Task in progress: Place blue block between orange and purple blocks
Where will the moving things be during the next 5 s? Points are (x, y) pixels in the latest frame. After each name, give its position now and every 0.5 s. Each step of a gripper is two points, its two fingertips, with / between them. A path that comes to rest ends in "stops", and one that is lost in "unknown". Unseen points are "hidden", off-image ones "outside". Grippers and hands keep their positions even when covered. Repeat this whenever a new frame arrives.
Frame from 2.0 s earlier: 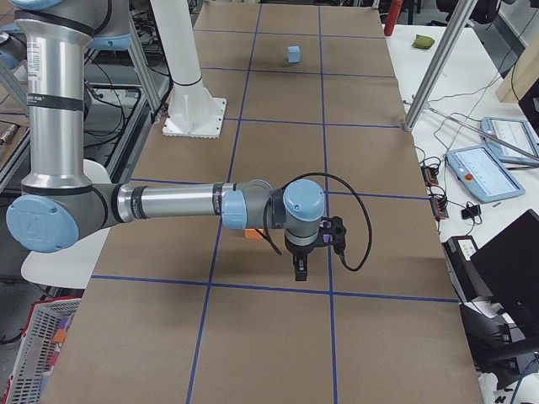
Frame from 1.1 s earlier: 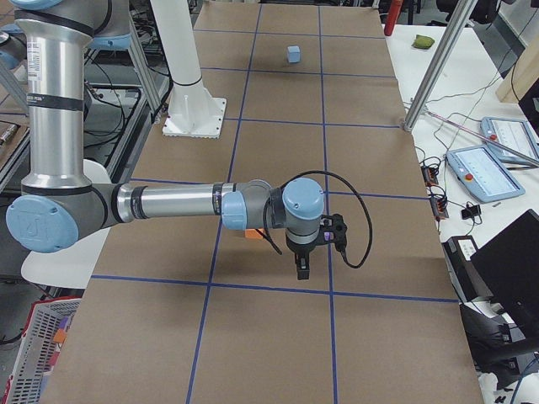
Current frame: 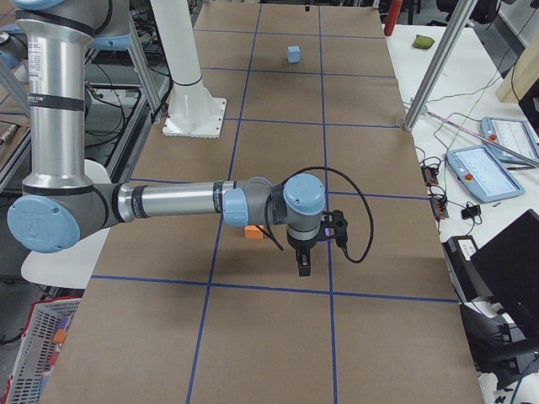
light blue block: (293, 54) (293, 54) (293, 54) (293, 54) (293, 54) (293, 54) (294, 59) (295, 66) (296, 72) (296, 87) (295, 103)
robot's left gripper: (308, 8)/(307, 15) (302, 26)/(304, 34) (299, 43)/(301, 52) (298, 47)/(300, 56) (295, 50)/(296, 59) (294, 53)/(295, 60) (291, 52)/(292, 57) (294, 48)/(295, 53) (296, 67)/(296, 73) (301, 95)/(301, 102) (298, 111)/(298, 118)
robot's right gripper: (300, 241)/(304, 270) (304, 236)/(308, 265) (302, 238)/(306, 267) (303, 238)/(307, 267) (304, 237)/(309, 266) (305, 236)/(310, 264) (304, 234)/(310, 262) (302, 236)/(307, 264) (303, 235)/(307, 263) (304, 234)/(308, 262) (303, 229)/(308, 257)

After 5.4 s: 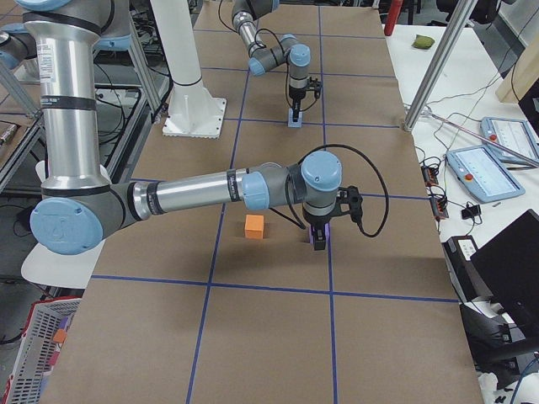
light blue block: (295, 118) (295, 118) (295, 118) (295, 118) (295, 118) (295, 118) (295, 118) (295, 118) (295, 118) (298, 116) (308, 108)
robot's left gripper: (296, 115)/(295, 123) (298, 111)/(296, 123) (306, 91)/(306, 102) (306, 57)/(304, 66) (309, 33)/(306, 42) (314, 9)/(309, 19) (315, 2)/(310, 12) stops
robot's right gripper: (315, 214)/(319, 243) (339, 145)/(342, 171) (328, 90)/(328, 112) (309, 66)/(308, 85) (300, 72)/(299, 87) (302, 86)/(300, 99) (299, 100)/(299, 112) (297, 109)/(296, 120) (295, 114)/(295, 126) (295, 116)/(295, 124) (301, 93)/(301, 101)

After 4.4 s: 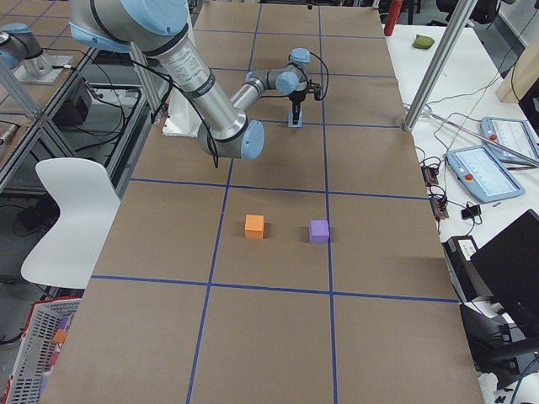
light blue block: (295, 118) (305, 110) (315, 103) (319, 109) (308, 152) (298, 194) (293, 216) (294, 220) (294, 225) (290, 226) (286, 227)
robot's right gripper: (295, 116)/(295, 125) (299, 104)/(298, 112) (309, 81)/(308, 91) (321, 116)/(322, 128) (298, 177)/(299, 191) (296, 206)/(297, 220) (289, 208)/(291, 221) (288, 212)/(290, 225) (295, 220)/(295, 233) (289, 220)/(290, 234) (285, 221)/(285, 234)

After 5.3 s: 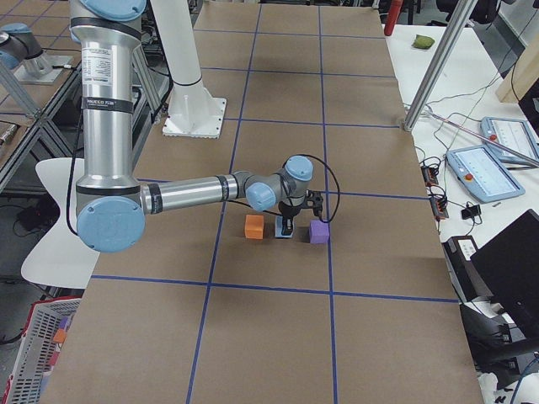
robot's left gripper: (311, 0)/(307, 8) outside/(308, 8) outside/(308, 8) outside/(308, 7) outside outside outside stops
robot's right gripper: (284, 222)/(285, 234) (284, 220)/(284, 237) (290, 209)/(291, 230) (301, 191)/(302, 217) (310, 207)/(315, 235) (313, 228)/(318, 258) (308, 253)/(313, 284) (315, 252)/(318, 282) (316, 250)/(320, 280) (302, 249)/(304, 278) (298, 249)/(299, 279)

